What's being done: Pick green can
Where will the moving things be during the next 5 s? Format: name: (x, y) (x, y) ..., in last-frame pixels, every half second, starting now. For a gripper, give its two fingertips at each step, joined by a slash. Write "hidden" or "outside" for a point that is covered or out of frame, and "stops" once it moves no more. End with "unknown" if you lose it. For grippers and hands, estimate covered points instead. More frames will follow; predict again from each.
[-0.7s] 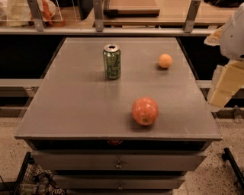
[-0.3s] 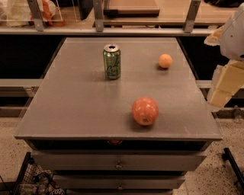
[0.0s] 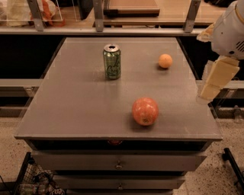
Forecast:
robot gripper: (202, 101)/(198, 38) (179, 84)/(177, 29) (166, 79)/(167, 28) (159, 78)/(162, 32) (151, 78)/(157, 35) (144, 77)/(154, 37) (136, 75)/(146, 38) (126, 75)/(135, 39) (119, 74)/(126, 39) (113, 74)/(118, 39) (108, 71)/(112, 44)

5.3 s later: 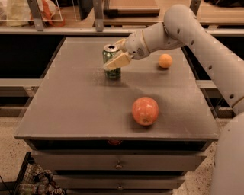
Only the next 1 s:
green soda can: (112, 62) (112, 61) (116, 55)
robot gripper: (105, 67)/(108, 48) (106, 65)/(109, 47) (109, 60)/(112, 41)

